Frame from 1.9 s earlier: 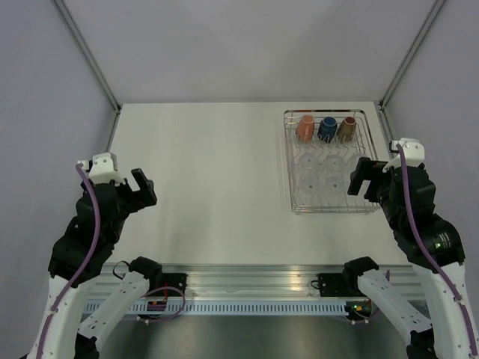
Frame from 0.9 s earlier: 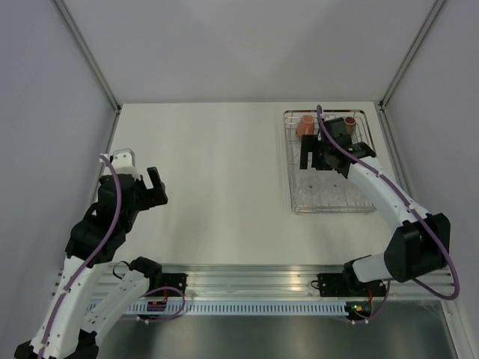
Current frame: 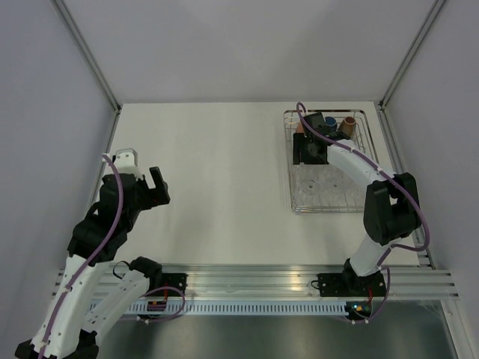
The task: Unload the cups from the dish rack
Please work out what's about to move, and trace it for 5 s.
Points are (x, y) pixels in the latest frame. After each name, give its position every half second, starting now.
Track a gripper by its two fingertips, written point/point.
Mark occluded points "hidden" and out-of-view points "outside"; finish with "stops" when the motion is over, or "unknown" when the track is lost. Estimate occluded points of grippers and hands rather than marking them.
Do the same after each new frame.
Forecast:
clear plastic cup: (307, 165) (305, 148) (264, 155) (235, 164) (225, 168) (202, 149) (179, 138) (167, 138) (162, 138) stops
robot's left gripper: (137, 189)/(166, 184) (175, 179)/(199, 178) (218, 173)/(227, 177) (224, 169)/(226, 175) (224, 173)/(224, 173) (208, 144)/(208, 144) (186, 129)/(186, 129) (175, 134)/(175, 134) (169, 136)/(174, 135) (155, 122)/(178, 115) (154, 135)/(180, 126)
robot's right gripper: (298, 162)/(317, 162) (299, 141)/(320, 142) (264, 150)/(276, 148) (236, 165)/(240, 158) (231, 167)/(234, 158) (268, 142)/(289, 138) (296, 149)/(323, 147) (297, 159)/(324, 156) (301, 163)/(329, 161) (306, 170)/(335, 169) (298, 181)/(325, 179)

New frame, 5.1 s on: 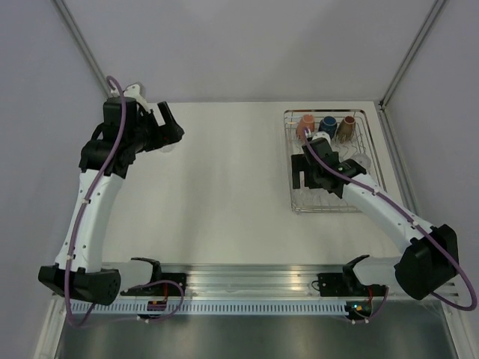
clear plastic cup: (308, 189) (308, 189) (308, 188) (293, 170) (265, 161) (246, 161) (243, 163) (222, 139) (199, 136) (189, 138) (189, 140)
robot's left gripper: (156, 139)/(182, 131) (171, 158)/(196, 154) (185, 167)/(207, 164) (219, 170)/(229, 168) (233, 165)/(231, 164) (238, 168)/(236, 168) (238, 167)/(238, 167) (225, 140)/(225, 140) (207, 139)/(207, 139) (198, 140)/(198, 140) (199, 140)/(201, 140)
robot's right gripper: (298, 182)/(324, 180) (298, 190)/(319, 188) (300, 186)/(320, 184) (290, 165)/(310, 162) (264, 159)/(275, 154) (248, 159)/(254, 155) (245, 160)/(253, 154) (281, 156)/(304, 155) (297, 171)/(324, 169) (299, 177)/(326, 173) (297, 179)/(323, 175)

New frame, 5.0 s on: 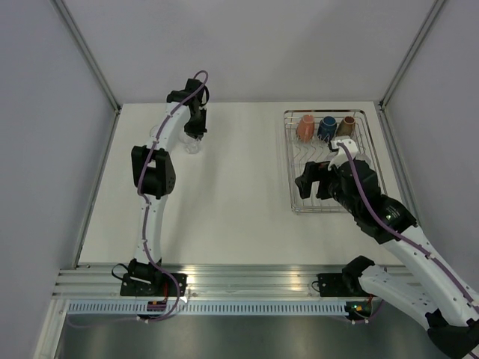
clear plastic cup: (333, 189) (333, 189) (333, 189) (333, 189) (333, 189) (333, 189) (314, 172) (289, 159) (269, 158) (258, 157) (248, 141)
robot's left gripper: (199, 140)/(201, 140) (196, 134)/(204, 134) (185, 118)/(210, 115) (182, 141)/(208, 136) (183, 154)/(208, 152) (185, 159)/(209, 157) (205, 162)/(225, 163) (234, 160)/(239, 161) (249, 162)/(244, 168) (252, 166)/(251, 166) (252, 155)/(252, 155)
robot's right gripper: (297, 179)/(324, 175) (298, 179)/(326, 175) (322, 175)/(352, 177) (324, 176)/(351, 179) (320, 183)/(347, 186) (321, 188)/(342, 190) (319, 165)/(341, 167) (285, 155)/(297, 151) (265, 156)/(270, 148) (257, 159)/(262, 150) (264, 151)/(281, 144)

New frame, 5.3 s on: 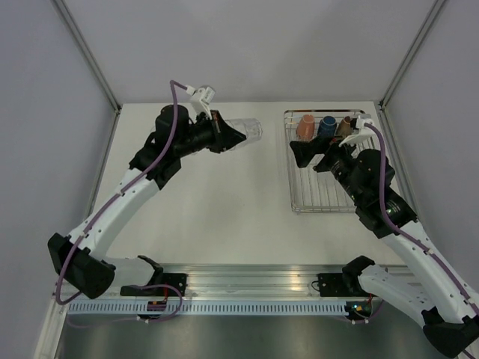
clear plastic cup: (242, 132) (225, 136) (217, 138) (214, 140) (214, 140) (214, 140) hidden (214, 140) stops
clear plastic cup: (332, 167) (332, 167) hidden hidden hidden (332, 167) (332, 167) (332, 167) (330, 164) (310, 162) (277, 161)
robot's left gripper: (245, 137)/(245, 137) (235, 137)/(235, 137) (225, 141)/(225, 141) (223, 141)/(225, 141) (222, 137)/(238, 141) (214, 114)/(238, 116) (222, 158)/(247, 160) (215, 162)/(239, 165) (213, 168)/(238, 171) (238, 170)/(257, 173) (254, 167)/(264, 171)
robot's right gripper: (293, 142)/(317, 141) (304, 160)/(332, 159) (307, 169)/(336, 167) (302, 170)/(330, 168) (300, 167)/(329, 166) (319, 156)/(346, 158) (322, 160)/(348, 162) (321, 163)/(342, 165) (321, 162)/(341, 164) (310, 150)/(329, 152) (282, 156)/(291, 154)

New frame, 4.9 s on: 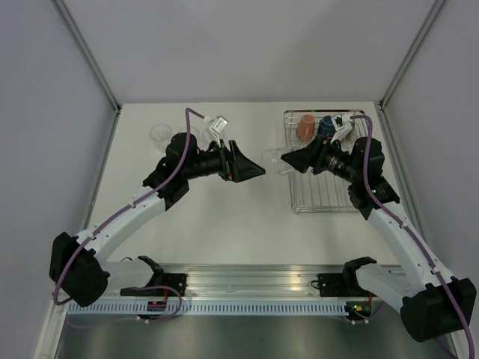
clear plastic cup: (280, 161) (264, 162) (249, 156) (216, 145) (165, 154) (159, 160) (160, 164) stops
robot's left gripper: (253, 167)/(264, 170) (260, 167)/(261, 170) (255, 168)/(255, 168) (224, 148)/(224, 148) (170, 154)/(170, 154) (169, 157)/(169, 157) (168, 164)/(173, 162) (158, 155)/(181, 147) (158, 152)/(181, 144) (175, 176)/(194, 172) (180, 179)/(198, 177)
robot's right gripper: (284, 155)/(294, 154) (271, 158)/(274, 152) (265, 155)/(270, 148) (288, 142)/(308, 144) (294, 155)/(317, 157) (297, 165)/(322, 165) (299, 170)/(324, 169) (319, 158)/(347, 161) (350, 150)/(377, 158) (350, 154)/(377, 161) (347, 161)/(371, 166)

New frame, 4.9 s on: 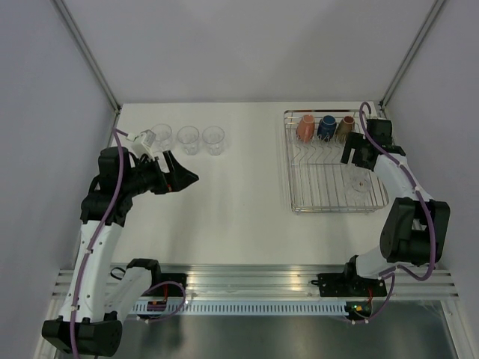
clear plastic cup: (358, 165) (358, 165) (351, 151) (303, 141) (245, 153) (215, 156) (210, 150) (181, 146) (178, 152) (182, 160) (186, 165)
robot's left gripper: (179, 179)/(197, 176) (181, 179)/(199, 178) (182, 174)/(199, 172) (201, 161)/(208, 159) (209, 154)/(210, 155) (210, 158)/(210, 159) (209, 154)/(209, 154) (192, 141)/(192, 141) (186, 152)/(186, 152) (197, 163)/(197, 163) (196, 165)/(197, 165)
robot's right gripper: (347, 160)/(372, 166) (348, 163)/(368, 168) (347, 145)/(367, 150) (298, 132)/(310, 134) (242, 150)/(248, 149) (215, 152)/(219, 150) (223, 144)/(228, 143) (270, 142)/(292, 143) (299, 165)/(326, 164) (308, 171)/(337, 169) (314, 173)/(344, 171)

